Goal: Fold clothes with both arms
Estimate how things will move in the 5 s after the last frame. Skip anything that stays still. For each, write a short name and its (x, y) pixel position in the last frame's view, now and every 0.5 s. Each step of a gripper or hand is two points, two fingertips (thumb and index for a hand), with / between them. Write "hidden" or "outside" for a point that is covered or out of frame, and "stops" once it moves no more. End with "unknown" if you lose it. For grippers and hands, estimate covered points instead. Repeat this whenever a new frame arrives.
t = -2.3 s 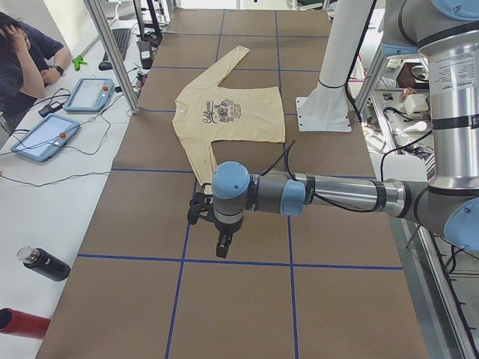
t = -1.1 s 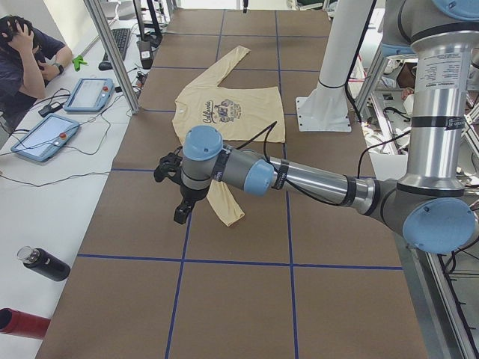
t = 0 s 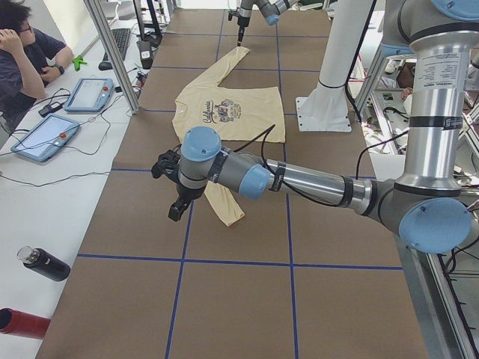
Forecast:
robot's left gripper: (177, 217)/(194, 196) (178, 217)/(194, 196) (178, 218)/(194, 197) (178, 218)/(195, 197) (179, 219)/(195, 198) (179, 219)/(195, 198) (179, 219)/(195, 198) (179, 220)/(195, 198) (179, 223)/(195, 201) (179, 227)/(194, 205) (177, 233)/(193, 211)
robot's right gripper: (239, 45)/(240, 40) (238, 47)/(238, 43) (238, 47)/(239, 44) (238, 47)/(239, 44) (239, 46)/(239, 46) (239, 45)/(239, 45) (234, 36)/(234, 36) (221, 28)/(221, 28) (211, 42)/(211, 42) (196, 64)/(196, 64) (193, 87)/(193, 87)

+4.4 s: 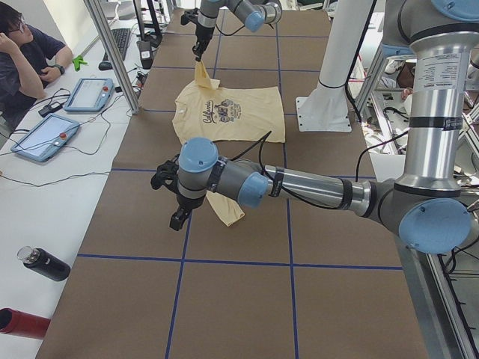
hand on the left: (2, 42)/(0, 34) (2, 42)/(0, 34) (1, 40)/(0, 32) (1, 39)/(1, 30) (2, 38)/(2, 29) (3, 37)/(3, 28) (10, 37)/(11, 26) (18, 37)/(19, 25) (26, 37)/(28, 24) (12, 39)/(11, 28) (2, 41)/(1, 31)
robot's left gripper: (179, 226)/(195, 204) (177, 232)/(193, 210) (177, 233)/(193, 210) (177, 232)/(193, 210) (176, 220)/(194, 201) (190, 212)/(206, 195) (212, 215)/(225, 198) (226, 215)/(235, 198) (231, 217)/(238, 205) (235, 217)/(239, 209) (239, 215)/(239, 215)
robot's right gripper: (198, 61)/(198, 61) (193, 84)/(193, 84) (193, 100)/(193, 100) (185, 100)/(193, 94) (180, 87)/(192, 79) (196, 67)/(203, 59) (216, 43)/(219, 35) (228, 30)/(229, 22) stops

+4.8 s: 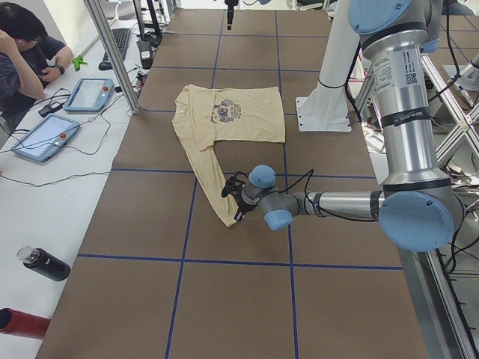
pale yellow long-sleeve shirt: (221, 125) (221, 125) (221, 124) (221, 122) (222, 119) (224, 116) stops
hand on the left: (2, 40)/(0, 31) (3, 41)/(2, 31) (4, 41)/(5, 30) (15, 39)/(16, 27) (14, 39)/(16, 28) (13, 39)/(15, 28) (13, 39)/(15, 28) (15, 39)/(15, 28) (16, 38)/(16, 28) (9, 39)/(11, 28) (3, 42)/(7, 32)
robot's left gripper: (238, 216)/(238, 215) (240, 208)/(240, 208) (229, 178)/(229, 178) (215, 134)/(215, 134) (208, 98)/(208, 98) (206, 80)/(206, 80) (216, 74)/(216, 74) (218, 75)/(218, 65) (220, 77)/(221, 66) (228, 97)/(231, 84) (244, 120)/(248, 106)
robot's right gripper: (229, 29)/(230, 22) (229, 29)/(230, 22) (229, 29)/(229, 22) (229, 29)/(229, 22) (229, 29)/(229, 22) (229, 29)/(229, 22) (228, 30)/(229, 22) (228, 30)/(229, 22) (228, 30)/(229, 22) (233, 43)/(235, 37) (249, 65)/(252, 57)

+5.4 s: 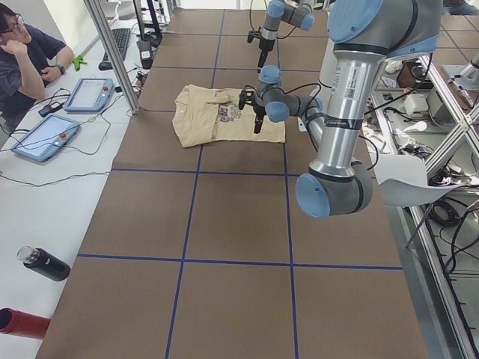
robot's left gripper: (257, 133)/(259, 118) (274, 141)/(274, 126) (278, 144)/(279, 135) (281, 144)/(281, 138) (282, 143)/(282, 138) (283, 139)/(283, 139) stops
robot's right gripper: (259, 73)/(262, 65) (262, 74)/(264, 67) (262, 74)/(265, 67) (262, 74)/(265, 67) (262, 74)/(265, 67) (264, 76)/(267, 68) (269, 82)/(271, 74) (269, 86)/(271, 81) (271, 88)/(272, 84) stops

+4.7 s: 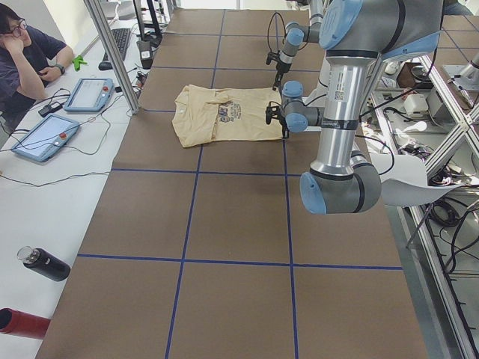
pale yellow long-sleeve shirt: (225, 115) (225, 115) (226, 115) (239, 112) (253, 108) (252, 111) (245, 114) (241, 115) stops
robot's left gripper: (284, 138)/(284, 138) (284, 138)/(284, 137) (284, 137)/(284, 137) (291, 123)/(291, 123) (312, 99)/(312, 99) (293, 109)/(293, 108) (248, 110)/(248, 110) (232, 115)/(232, 114) (219, 135)/(219, 135) (215, 140)/(217, 135) (221, 138)/(227, 125)
robot's right gripper: (274, 90)/(275, 86) (275, 90)/(275, 87) (275, 88)/(275, 88) (278, 76)/(278, 76) (296, 51)/(296, 51) (279, 59)/(279, 59) (246, 59)/(246, 58) (230, 64)/(230, 64) (217, 79)/(217, 79) (213, 82)/(214, 81) (210, 75)/(216, 69)

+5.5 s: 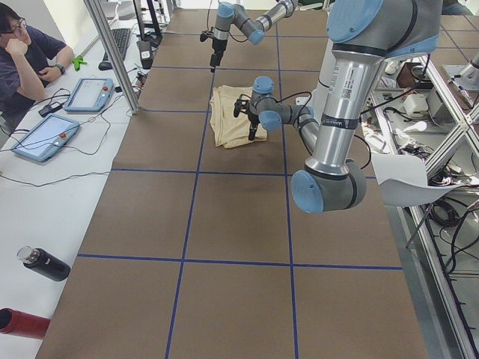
pale yellow long-sleeve shirt: (238, 117) (238, 117) (237, 117) (234, 119) (230, 121) (219, 130) (207, 138) (205, 139) stops
hand on the left: (7, 49)/(12, 40) (17, 40)/(19, 31) outside outside outside outside outside outside outside outside outside
robot's left gripper: (250, 140)/(253, 125) (261, 142)/(264, 130) (264, 142)/(266, 135) (265, 137)/(265, 137) (245, 147)/(246, 147) (190, 155)/(190, 155) (161, 148)/(161, 148) (162, 149)/(170, 142) (168, 150)/(180, 139) stops
robot's right gripper: (213, 72)/(218, 65) (213, 72)/(218, 65) (213, 71)/(218, 65) (213, 72)/(218, 65) (213, 72)/(218, 65) (213, 72)/(218, 66) (213, 73)/(218, 67) (212, 80)/(218, 74) (215, 103)/(222, 97) (223, 115)/(227, 110) (225, 117)/(228, 114)

